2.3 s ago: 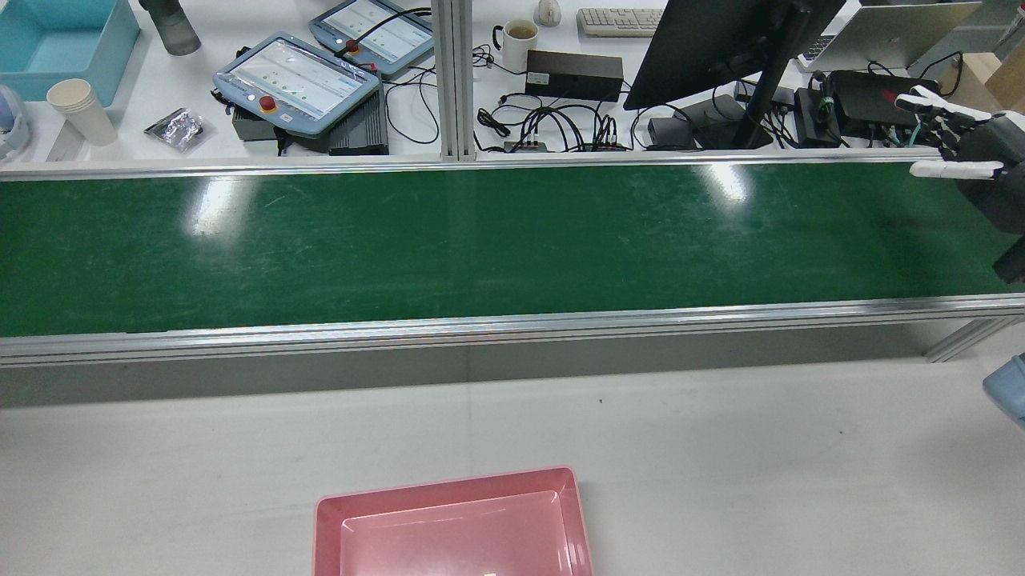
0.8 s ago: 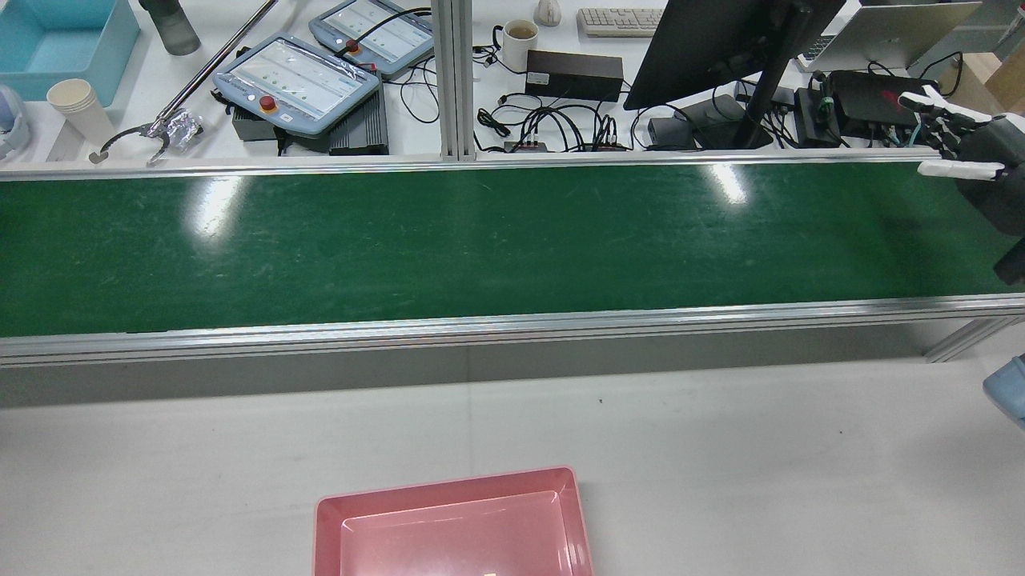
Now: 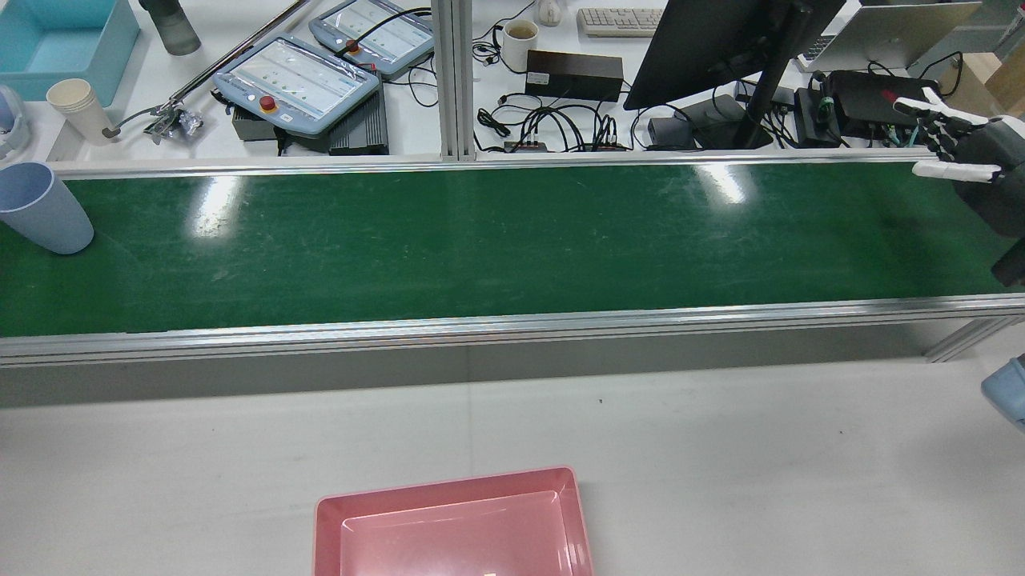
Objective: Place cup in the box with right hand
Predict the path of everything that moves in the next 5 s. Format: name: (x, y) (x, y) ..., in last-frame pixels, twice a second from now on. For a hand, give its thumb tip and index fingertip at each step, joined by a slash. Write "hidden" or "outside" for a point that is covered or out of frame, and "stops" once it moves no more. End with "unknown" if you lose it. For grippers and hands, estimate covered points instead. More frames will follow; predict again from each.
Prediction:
light blue plastic cup: (43, 208) (108, 205) (174, 203) (246, 201) (314, 198) (380, 197) (446, 195) (512, 192) (574, 191) (638, 189) (699, 188)
black and white robot hand: (915, 170)/(897, 102) (908, 171)/(891, 106) (903, 173)/(885, 109) (901, 175)/(882, 111) (899, 178)/(878, 112) (903, 185)/(888, 116) (908, 191)/(898, 120) (891, 194)/(881, 118) (864, 191)/(853, 118) (847, 196)/(835, 123) (839, 204)/(826, 127)

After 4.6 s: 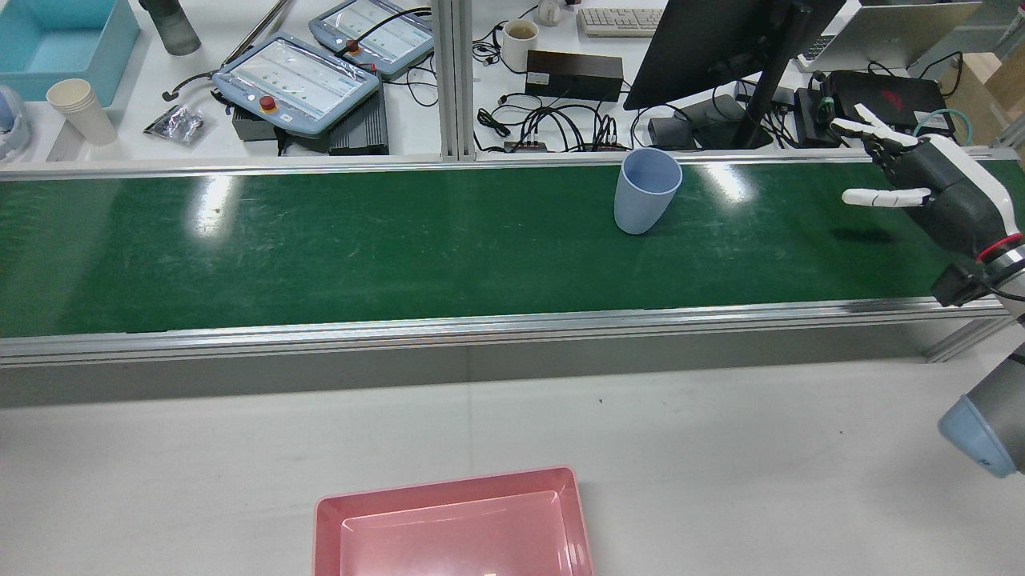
light blue plastic cup: (647, 189) (708, 188) (767, 187) (814, 187) (845, 186) (823, 152) (683, 210) (554, 369) (495, 492) (484, 505) (484, 525)
black and white robot hand: (846, 197)/(833, 123) (838, 205)/(825, 128) (830, 210)/(818, 133) (826, 208)/(812, 150) (824, 201)/(809, 183) (790, 175)/(771, 144) (652, 252)/(625, 202) (531, 421)/(497, 359) (478, 545)/(436, 463) (464, 560)/(416, 435) (465, 559)/(415, 433)

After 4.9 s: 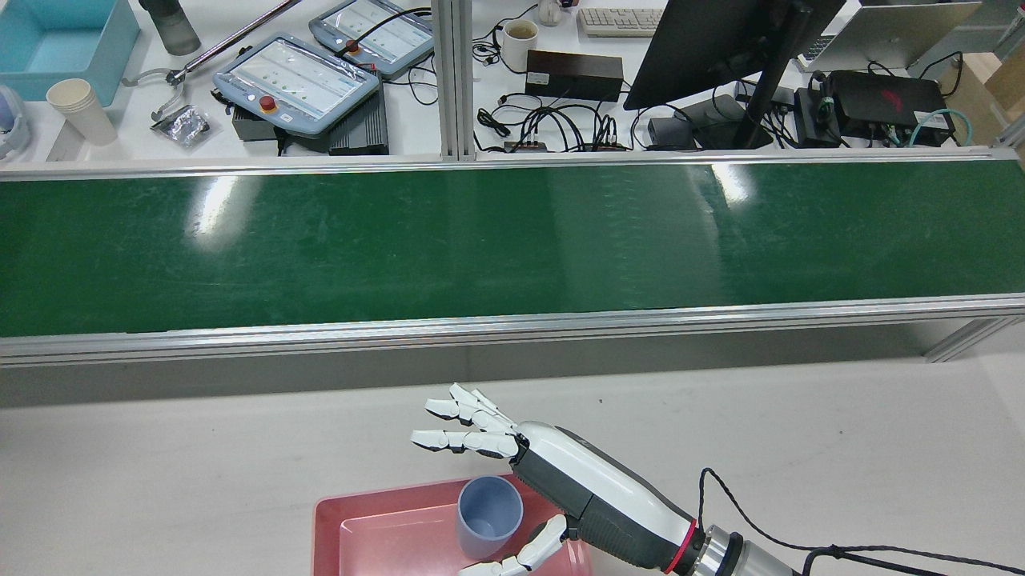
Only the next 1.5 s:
light blue plastic cup: (489, 515) (463, 574) hidden hidden
black and white robot hand: (461, 573)/(413, 437) (491, 480)/(434, 399) (648, 235)/(607, 163) (825, 145)/(828, 124)

